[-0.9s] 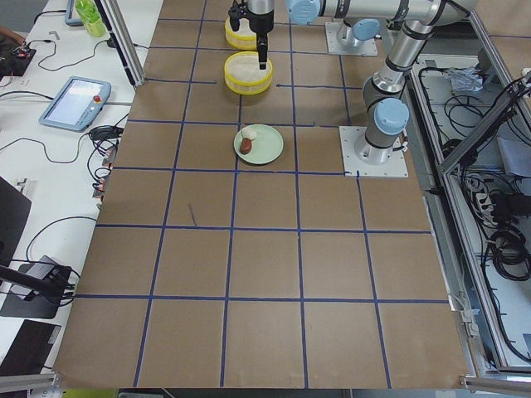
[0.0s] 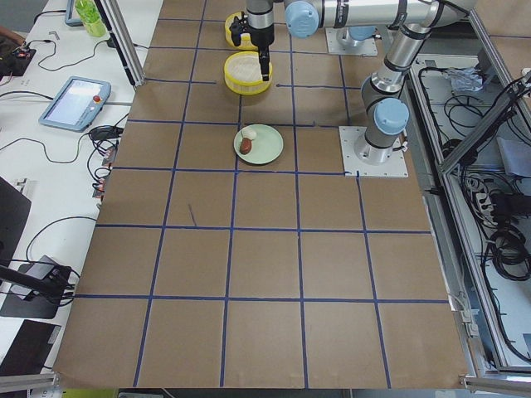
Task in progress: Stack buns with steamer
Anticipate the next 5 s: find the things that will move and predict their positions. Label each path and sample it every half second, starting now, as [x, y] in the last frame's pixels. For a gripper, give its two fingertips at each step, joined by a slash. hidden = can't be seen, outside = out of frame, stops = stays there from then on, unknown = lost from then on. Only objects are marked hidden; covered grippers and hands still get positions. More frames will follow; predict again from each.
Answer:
white bun: [249, 133] [249, 133] [249, 133] [250, 131] [250, 108] [251, 76] [249, 71] hidden hidden hidden hidden
yellow steamer tier: [246, 31] [246, 31] [246, 31] [246, 31] [246, 24] [245, 16] [241, 24] [240, 39] [245, 52] [248, 58] [248, 61]
left gripper: [265, 81]/[265, 75] [251, 118]/[250, 111] [248, 135]/[247, 128] [250, 133]/[250, 127] [251, 108]/[251, 103] [251, 76]/[251, 71] [259, 71]/[259, 65] [249, 89]/[249, 83] [239, 118]/[239, 111] [237, 138]/[237, 131] [239, 141]/[239, 134]
right gripper: outside [248, 12]/[248, 7] [248, 17]/[248, 13] [247, 19]/[247, 15] [247, 13]/[247, 10] [246, 5]/[246, 2] [243, 11]/[243, 8] [242, 25]/[242, 22] [246, 38]/[246, 34] [249, 45]/[249, 41] outside

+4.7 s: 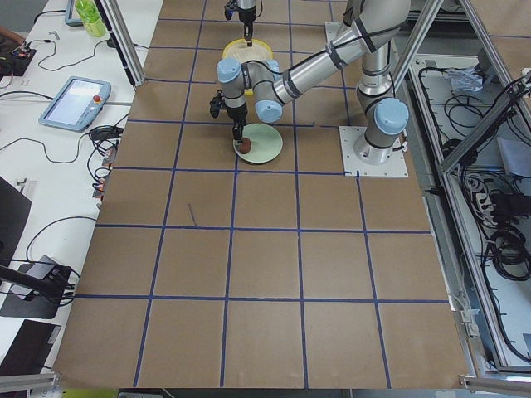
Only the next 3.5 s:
brown bun: [246, 146] [244, 138] [243, 130] [244, 113] [248, 71] [251, 47] [252, 50] [253, 51]
left gripper: [239, 144]/[239, 137] [240, 137]/[240, 130] [240, 130]/[240, 124] [242, 114]/[242, 108] [246, 73]/[246, 68] [247, 54]/[247, 49] [244, 67]/[244, 60] [242, 73]/[242, 66]

